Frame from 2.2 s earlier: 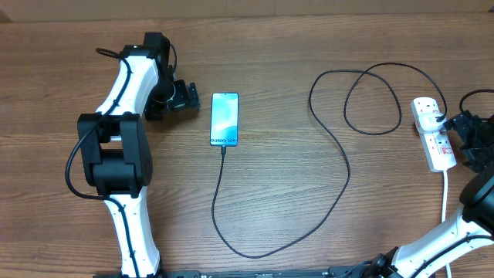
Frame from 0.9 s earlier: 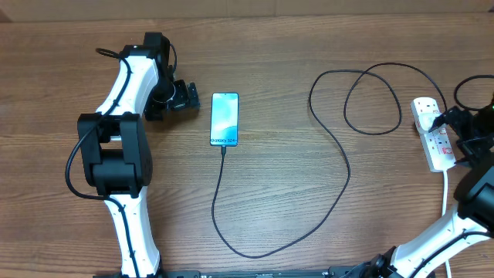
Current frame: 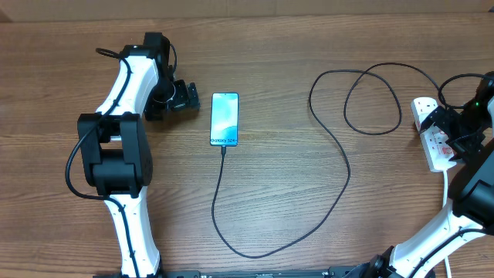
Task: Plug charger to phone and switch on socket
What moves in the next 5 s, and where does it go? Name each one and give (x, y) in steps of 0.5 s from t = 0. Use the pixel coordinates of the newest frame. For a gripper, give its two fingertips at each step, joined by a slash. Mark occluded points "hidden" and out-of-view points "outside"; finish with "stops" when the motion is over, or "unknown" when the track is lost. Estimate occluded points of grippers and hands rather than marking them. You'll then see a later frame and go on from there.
robot's right gripper: (421, 134)/(451, 159) (422, 134)/(455, 156) (422, 133)/(455, 152) (430, 115)/(462, 134) (430, 115)/(463, 134) (430, 114)/(463, 134) (431, 114)/(463, 134) (427, 122)/(459, 141) (421, 133)/(455, 151) (433, 127)/(469, 146) (435, 124)/(471, 144)

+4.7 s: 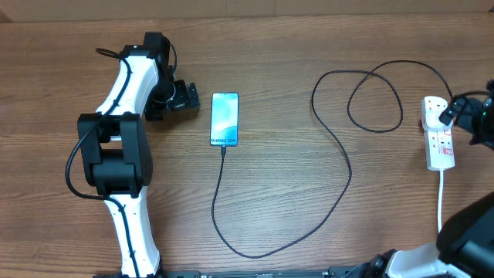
robot's left gripper: (164, 118)/(196, 107) (164, 118)/(196, 107) (164, 118)/(196, 107) (152, 89)/(187, 76) (126, 69)/(167, 54) (127, 72)/(169, 61) (139, 84)/(178, 75) (154, 122)/(188, 117) (161, 151)/(193, 147) (162, 167)/(194, 162) (160, 176)/(192, 172)
robot's right gripper: (442, 119)/(480, 138) (435, 124)/(471, 143) stops

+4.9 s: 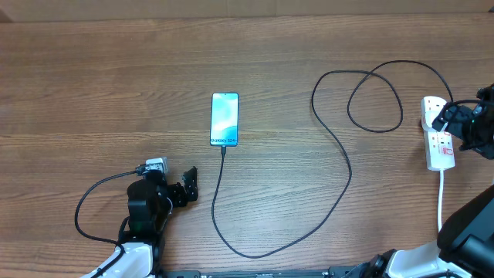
robot's left gripper: (160, 176)/(193, 172) (160, 180)/(192, 175) (157, 185)/(190, 179) (146, 171)/(183, 170) (135, 161)/(177, 165) stops
robot's right gripper: (435, 124)/(471, 143) (435, 124)/(471, 143) (435, 124)/(471, 143) (435, 124)/(471, 143) (435, 124)/(471, 143) (435, 124)/(471, 143) (435, 124)/(471, 143) (435, 124)/(471, 143) (435, 124)/(471, 143) (435, 124)/(472, 143) (426, 91)/(475, 103)

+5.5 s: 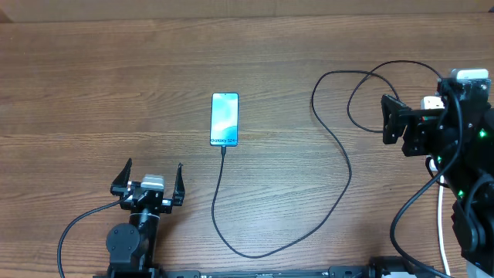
robot's right gripper: (386, 100)/(441, 96) (373, 97)/(423, 93) (347, 174)/(387, 172) (338, 201)/(374, 200) (332, 167)/(367, 162) (325, 165)/(359, 155) (328, 176)/(363, 168) (338, 163)/(377, 152) stops

